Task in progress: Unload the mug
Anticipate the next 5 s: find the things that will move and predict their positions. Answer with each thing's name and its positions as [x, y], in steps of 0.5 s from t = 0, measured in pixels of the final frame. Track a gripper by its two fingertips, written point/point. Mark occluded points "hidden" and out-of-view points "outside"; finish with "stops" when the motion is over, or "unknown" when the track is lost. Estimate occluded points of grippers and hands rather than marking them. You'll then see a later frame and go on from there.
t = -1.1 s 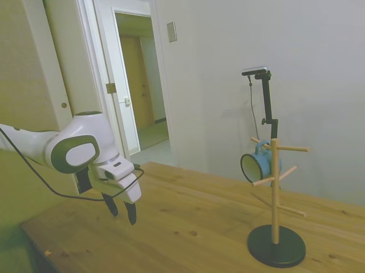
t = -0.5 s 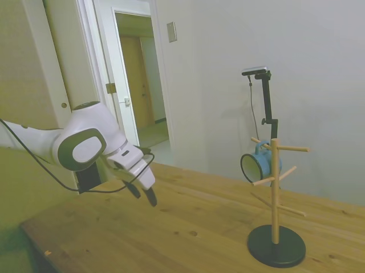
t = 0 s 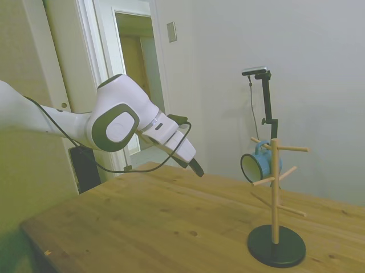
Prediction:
blue mug: [261, 163] [261, 163] [261, 163] [261, 163] [261, 163] [262, 163] [261, 162] [258, 160] [254, 159] [249, 155] [239, 153]
gripper: [200, 175]/[185, 167] [220, 165]/[206, 156] [240, 163]/[227, 153] [250, 164]/[237, 154] [259, 167]/[246, 156] [259, 167]/[248, 158] [257, 166]/[250, 160] [251, 160]/[251, 160] [246, 158]/[246, 158] [242, 153]/[242, 153] [237, 143]/[237, 143]

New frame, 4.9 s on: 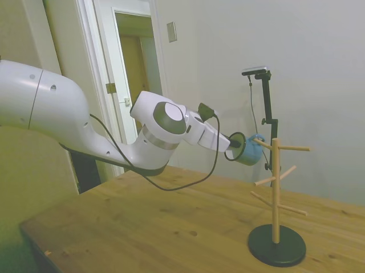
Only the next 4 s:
blue mug: [245, 149] [217, 168] [190, 187] [178, 202] [189, 211] [200, 221] [206, 227] [206, 229] [206, 231]
gripper: [238, 145]/[238, 145] [220, 139]/[220, 139] [180, 177]/[180, 177] [168, 201]/[168, 201] [190, 213]/[190, 213] [197, 218]/[197, 218] [197, 223]/[197, 223] [197, 225]/[197, 225] [198, 222]/[196, 220]

